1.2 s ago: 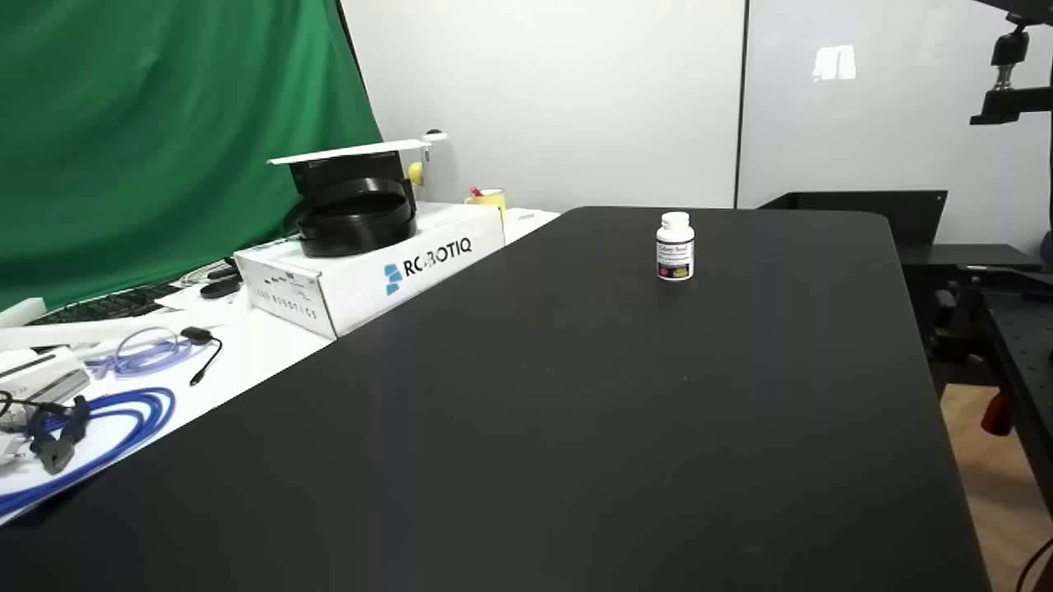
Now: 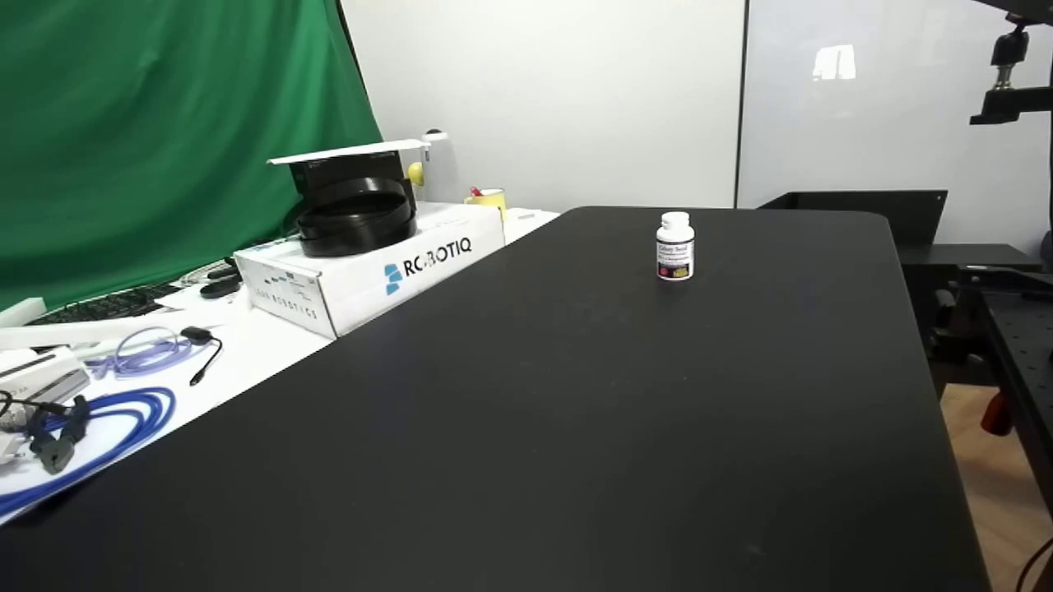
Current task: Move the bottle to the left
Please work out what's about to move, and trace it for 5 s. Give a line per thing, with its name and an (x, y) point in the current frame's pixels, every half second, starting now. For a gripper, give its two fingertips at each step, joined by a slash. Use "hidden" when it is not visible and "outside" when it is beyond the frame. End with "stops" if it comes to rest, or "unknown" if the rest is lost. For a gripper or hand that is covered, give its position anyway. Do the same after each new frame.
white pill bottle: (675, 247) (675, 247) (675, 247) (675, 247) (675, 247) (675, 247) (675, 247) (675, 247) (671, 246) (629, 236) (545, 217)
gripper: outside (702, 8)/(675, 10) (703, 24)/(673, 27) (693, 36)/(660, 37) (694, 121)/(664, 136) (693, 181)/(666, 200) (688, 203)/(659, 221) (684, 209)/(653, 227) (676, 223)/(659, 233) (662, 212)/(646, 221) (570, 173)/(555, 182)

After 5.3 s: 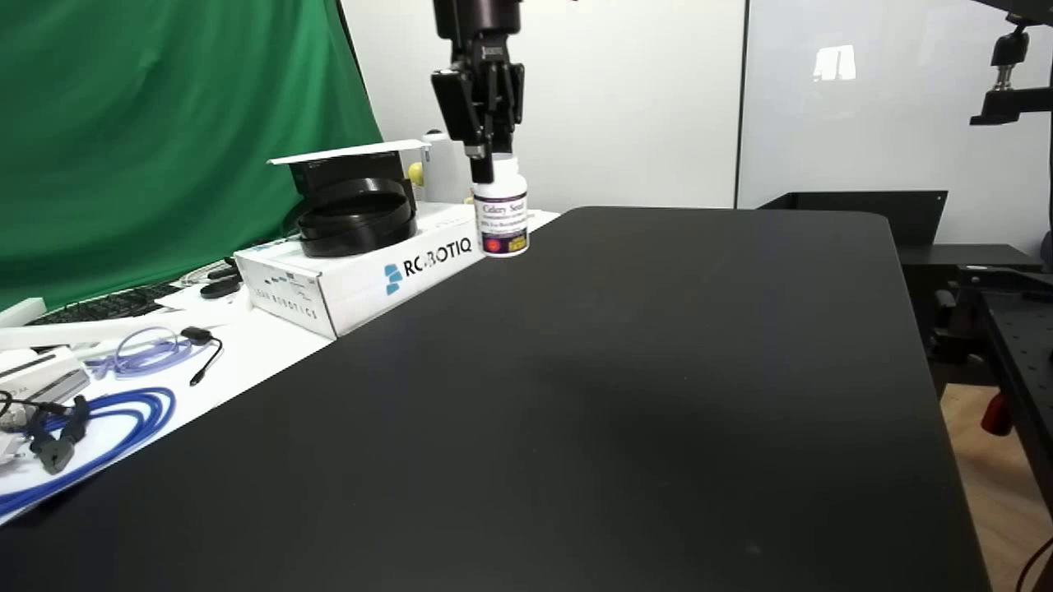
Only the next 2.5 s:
white pill bottle: (500, 207) (430, 265) (451, 344) (509, 415) (536, 446) (533, 458)
gripper: (504, 171)/(486, 181) (416, 210)/(394, 227) (432, 293)/(415, 322) (494, 361)/(487, 397) (518, 377)/(515, 420) (480, 268)/(461, 324)

